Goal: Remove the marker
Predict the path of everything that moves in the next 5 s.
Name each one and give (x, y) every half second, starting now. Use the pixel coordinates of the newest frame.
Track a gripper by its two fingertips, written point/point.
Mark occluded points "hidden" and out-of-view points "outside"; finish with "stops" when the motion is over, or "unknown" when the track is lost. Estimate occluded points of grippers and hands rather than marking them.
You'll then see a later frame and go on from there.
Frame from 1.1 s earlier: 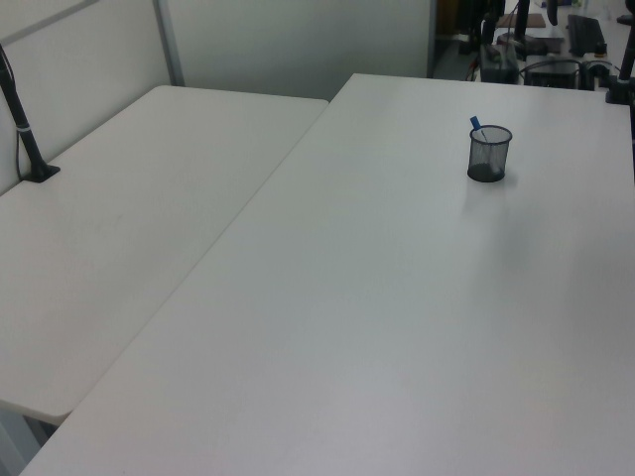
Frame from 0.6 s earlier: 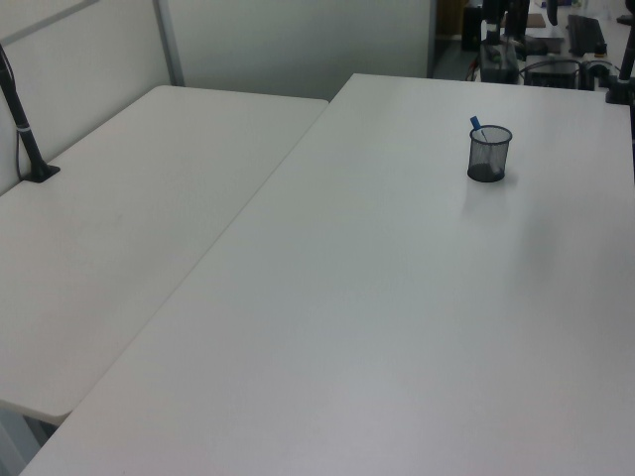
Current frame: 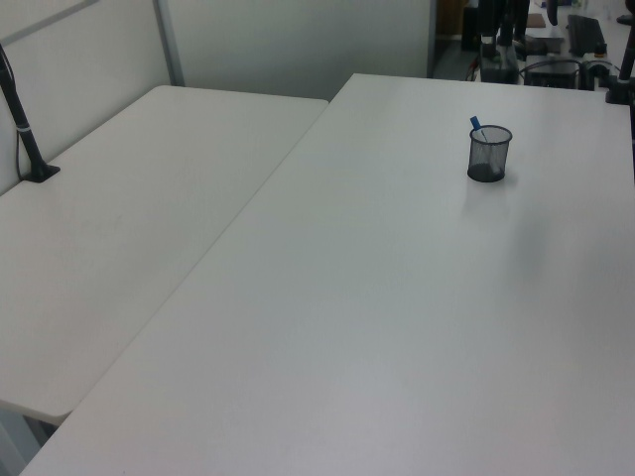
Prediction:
blue and white marker: (485, 146) (485, 146) (485, 146) (485, 146) (486, 146) (487, 140) (479, 124) (463, 101) (460, 191) (471, 231) (466, 255)
gripper: (504, 47)/(488, 58) (480, 62)/(461, 74) (485, 80)/(468, 94) (491, 101)/(476, 114) (484, 117)/(472, 128) (477, 124)/(474, 127) (471, 91)/(468, 93) (452, 74)/(449, 77) (436, 167)/(435, 171) (445, 222)/(444, 227) (434, 188)/(425, 208)

